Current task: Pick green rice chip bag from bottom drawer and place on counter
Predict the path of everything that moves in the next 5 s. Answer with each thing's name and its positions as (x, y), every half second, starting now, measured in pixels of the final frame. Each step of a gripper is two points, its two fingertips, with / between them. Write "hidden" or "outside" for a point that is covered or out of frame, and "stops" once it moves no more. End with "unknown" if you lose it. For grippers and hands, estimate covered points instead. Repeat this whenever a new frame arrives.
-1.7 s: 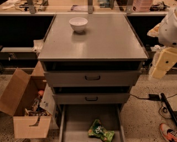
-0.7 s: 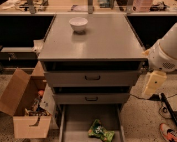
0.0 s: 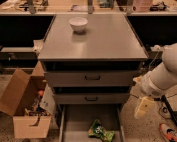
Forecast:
robot gripper: (133, 79)/(137, 117) (130, 86)/(131, 122) (127, 93)/(126, 127) (123, 101)/(119, 133) (119, 108)/(114, 137) (116, 112)/(111, 140) (114, 114)/(109, 140) (111, 115)/(105, 139) (109, 117)/(102, 139) (107, 119)/(101, 139) (105, 122)/(99, 139)

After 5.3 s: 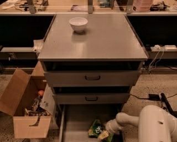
green rice chip bag: (101, 131) (100, 132) (100, 133) (100, 125) (102, 120) (102, 120) (103, 118) (105, 109) (106, 105) (109, 96) (115, 79)
robot gripper: (103, 124)/(98, 139) (101, 127)/(98, 136) (101, 127)/(99, 133) (102, 120)/(100, 127) (104, 115)/(102, 122) (103, 115)/(102, 122) (104, 112)/(103, 120) (108, 104)/(106, 113) (109, 100)/(107, 109) (113, 91)/(111, 101) (120, 74)/(117, 84)

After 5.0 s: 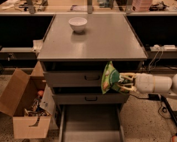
green rice chip bag: (115, 79) (120, 69) (121, 60) (121, 43) (118, 29) (111, 29) (105, 31) (106, 31) (106, 31) (106, 34) (105, 34)
robot gripper: (120, 74)/(117, 84) (126, 64)/(121, 74) (127, 55)/(121, 65) (127, 37)/(121, 47) (123, 22)/(118, 33) (115, 23)/(111, 32) (109, 24)/(105, 33) (110, 24)/(106, 33) (109, 25)/(105, 34) (111, 18)/(105, 41) (115, 13)/(107, 42)

